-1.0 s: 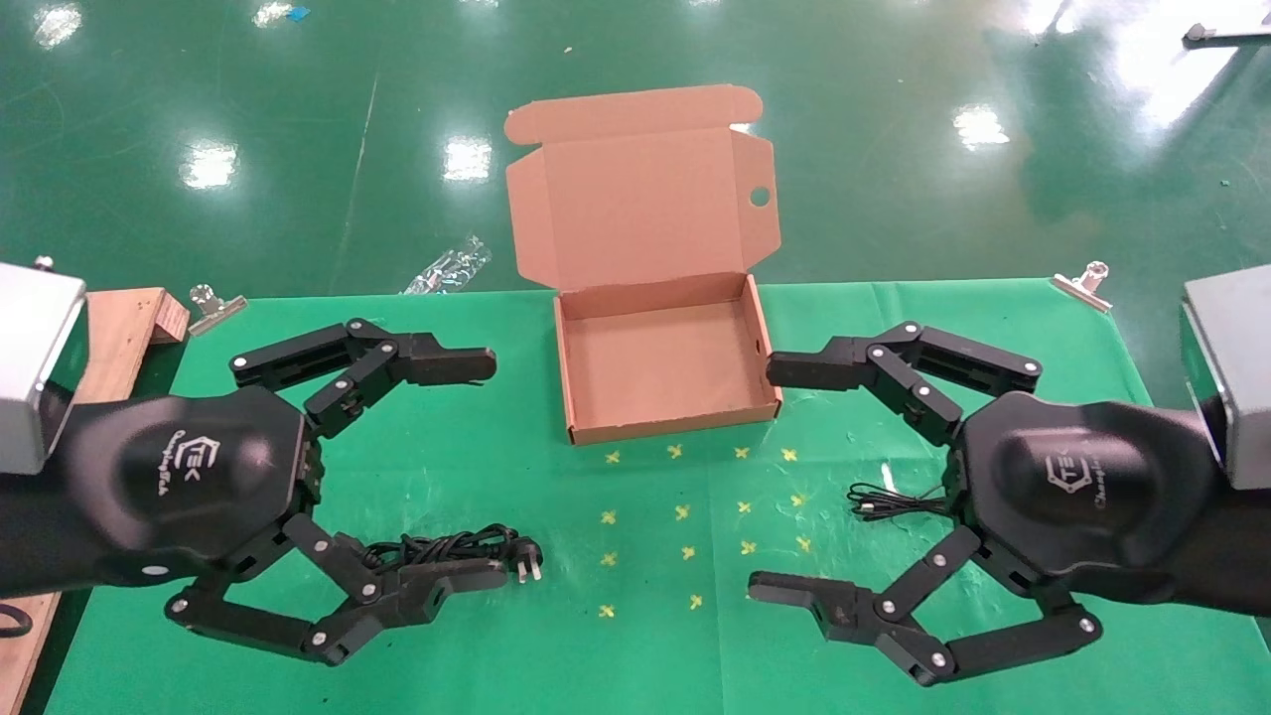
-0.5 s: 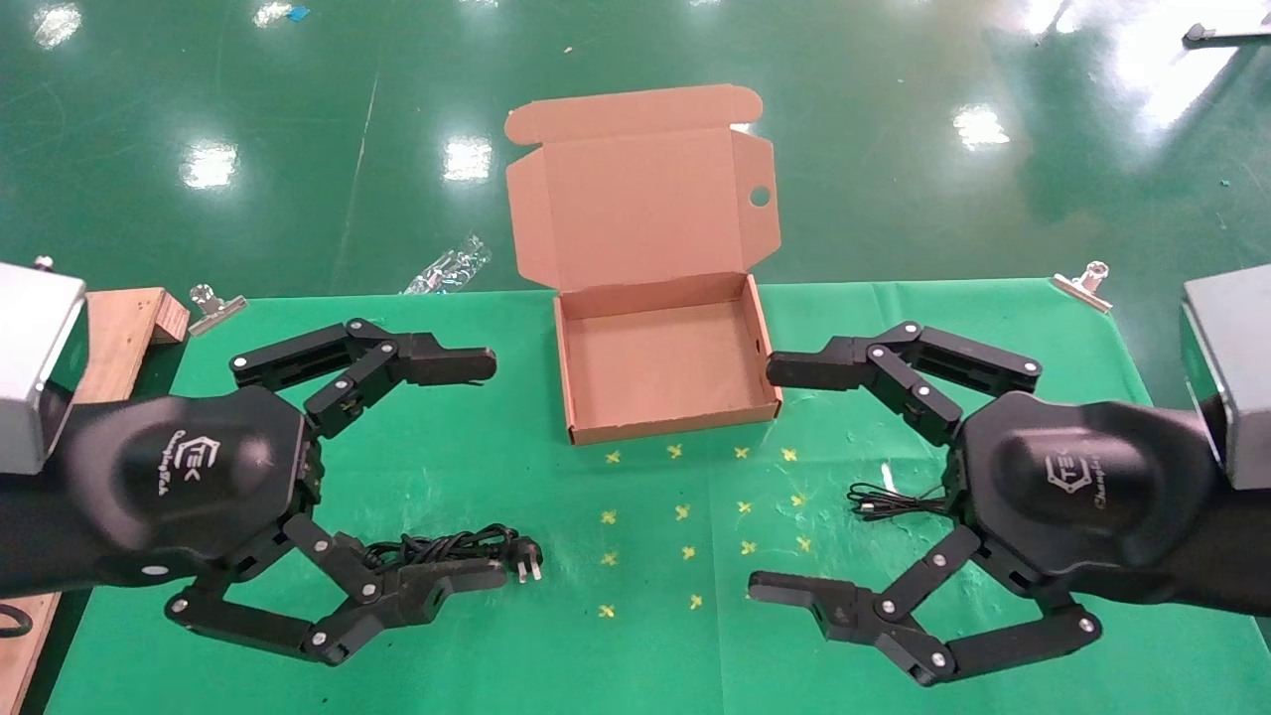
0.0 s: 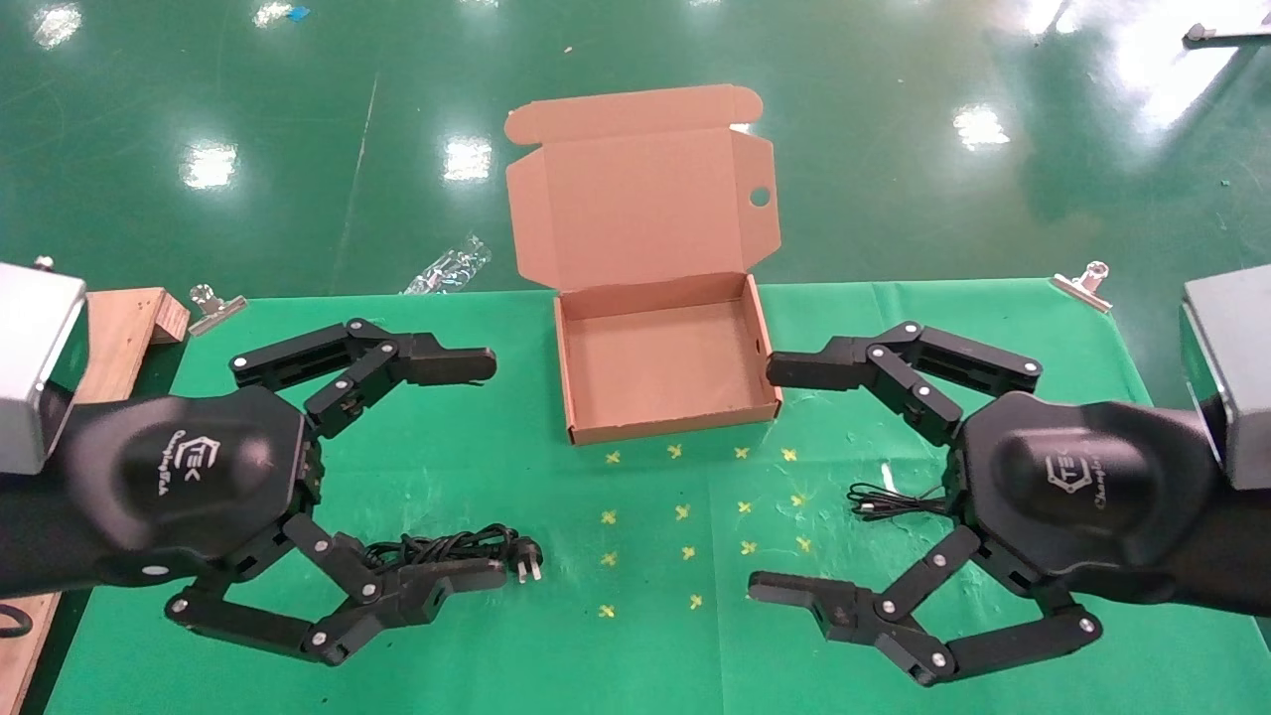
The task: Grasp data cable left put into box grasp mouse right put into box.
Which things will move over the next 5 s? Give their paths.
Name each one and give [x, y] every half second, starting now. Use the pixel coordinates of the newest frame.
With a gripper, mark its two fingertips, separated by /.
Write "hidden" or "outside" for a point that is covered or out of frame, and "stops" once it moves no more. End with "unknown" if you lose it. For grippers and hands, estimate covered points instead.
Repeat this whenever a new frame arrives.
black wired mouse: [1005, 524] [1005, 524] [1005, 524] [1005, 524] [1005, 524] [1005, 524] [1005, 524] [1005, 524] [1005, 524] [1005, 526] [1017, 479]
robot's left gripper: [483, 563]/[480, 397] [486, 664]/[493, 522] [449, 655]/[457, 558] [449, 585]/[450, 505] [442, 578]/[441, 501] [442, 579]/[442, 502] [442, 579]/[442, 502] [443, 578]/[442, 503] [446, 569]/[445, 511] [449, 554]/[449, 527] [451, 538]/[451, 522]
robot's right gripper: [796, 548]/[805, 384] [811, 594]/[822, 452] [858, 601]/[872, 472] [894, 584]/[910, 455] [895, 594]/[912, 486] [925, 558]/[940, 478] [946, 529]/[964, 459] [948, 522]/[967, 454] [945, 517]/[959, 462] [944, 512]/[949, 485] [971, 412]/[974, 405]

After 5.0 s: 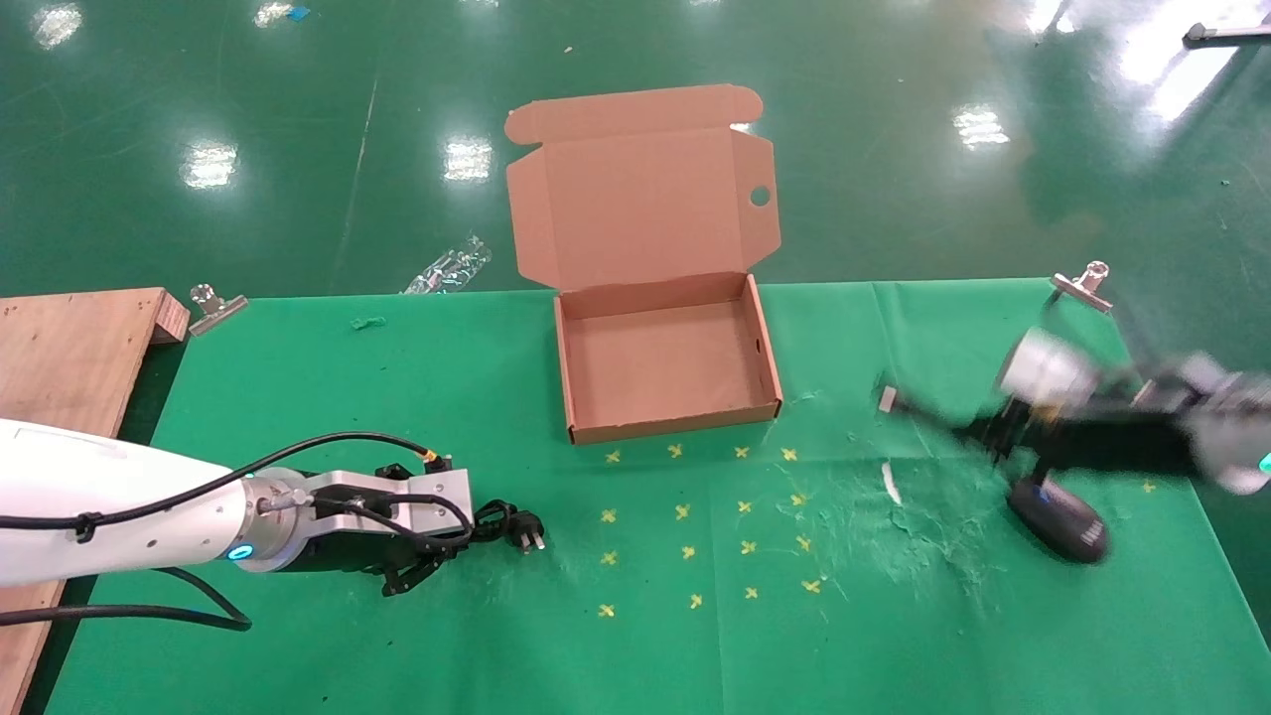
black bundled power cable: [455, 536] [562, 342] [628, 352] [681, 360] stops
black wired mouse: [1017, 479] [965, 135] [941, 115] [893, 122] [748, 237] [654, 366] [668, 379] stops
robot's left gripper: [451, 538]/[451, 522] [559, 390]/[558, 374] [667, 362]/[666, 346] [641, 333]/[639, 311] [436, 232]/[413, 189] [401, 229]/[364, 167] [400, 230]/[360, 164] [401, 230]/[362, 163] [401, 230]/[362, 163] [434, 282]/[394, 221] [499, 361]/[460, 303]
robot's right gripper: [971, 412]/[974, 405] [1031, 177]/[1034, 174] [1050, 84]/[1053, 80] [994, 81]/[997, 76] [827, 200]/[829, 195] [719, 320]/[721, 315] [728, 337]/[729, 330] [722, 347]/[729, 321] [716, 377]/[736, 316] [727, 411]/[756, 318] [756, 467]/[779, 344]

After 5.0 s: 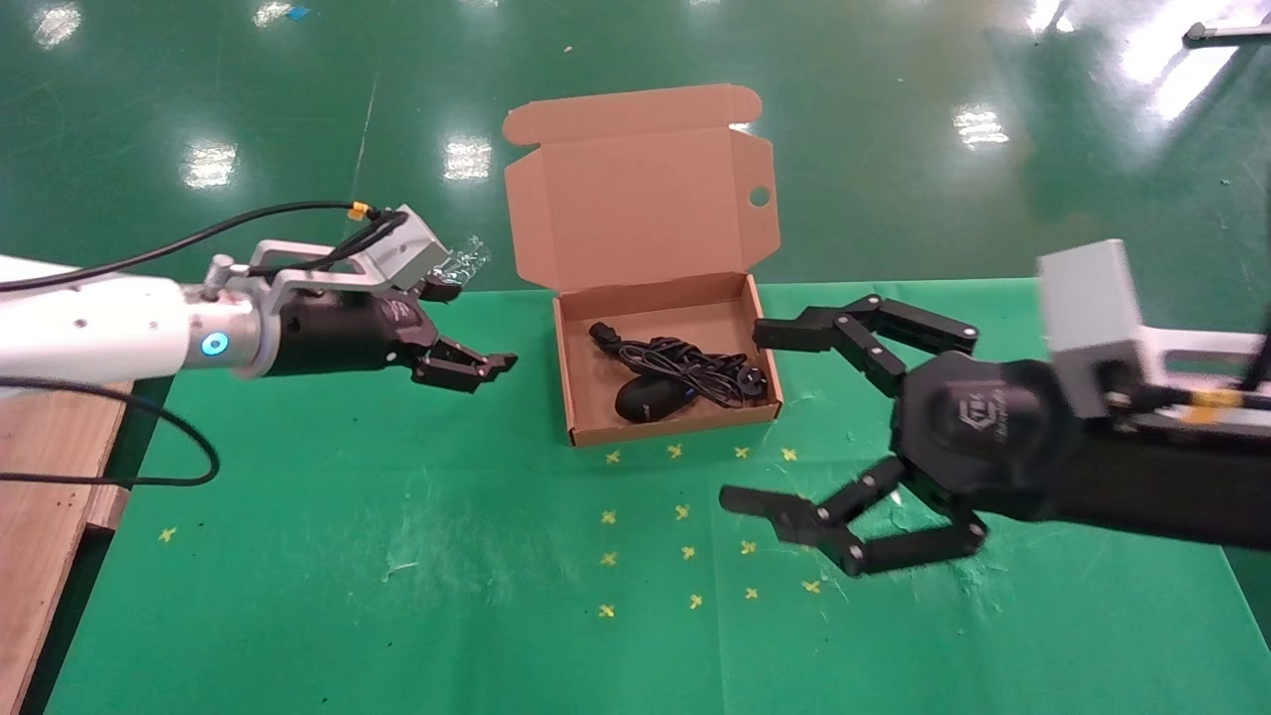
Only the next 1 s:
robot's left gripper: [499, 361]/[460, 303] [537, 406]/[503, 337] [529, 470]/[507, 360]
robot's right gripper: [756, 467]/[779, 344] [793, 545]/[804, 382] [795, 549]/[805, 384]

